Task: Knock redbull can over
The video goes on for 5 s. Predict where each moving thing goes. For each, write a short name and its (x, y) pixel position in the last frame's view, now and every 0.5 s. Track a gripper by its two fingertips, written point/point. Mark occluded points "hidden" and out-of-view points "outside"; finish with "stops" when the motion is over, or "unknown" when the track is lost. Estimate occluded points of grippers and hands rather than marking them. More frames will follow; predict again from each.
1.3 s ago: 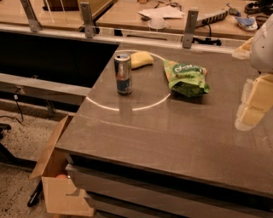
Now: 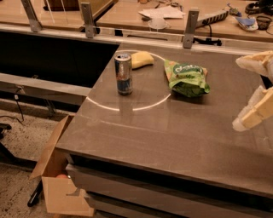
blue and silver Red Bull can: (123, 74) (123, 74) (123, 74) (123, 74) (123, 74) (123, 74) (123, 74) (123, 74) (118, 77) (124, 74) (133, 62)
robot gripper with yellow fingers: (235, 127)/(237, 61) (214, 120)/(224, 59) (206, 118)/(219, 58) (192, 115)/(210, 60) (158, 111)/(189, 63) (138, 103)/(170, 60) (118, 94)/(151, 57) (103, 85)/(134, 57) (105, 80)/(116, 68) (111, 77)/(122, 65) (121, 68)/(133, 52)

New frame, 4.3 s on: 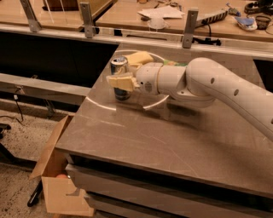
blue and silver Red Bull can: (121, 78) (130, 66) (134, 62) (135, 63) (140, 68) (147, 74) (152, 83) (156, 92) (161, 101) (159, 108) (157, 107)
robot gripper with yellow fingers: (107, 80)/(118, 69) (117, 71)/(129, 56) (121, 68)/(134, 52) (123, 72)/(132, 53) (131, 80)/(134, 59) (141, 89)/(138, 68) (150, 98)/(142, 78) (157, 107)/(147, 89) (165, 116)/(151, 100) (171, 124)/(143, 95) (182, 129)/(134, 79)

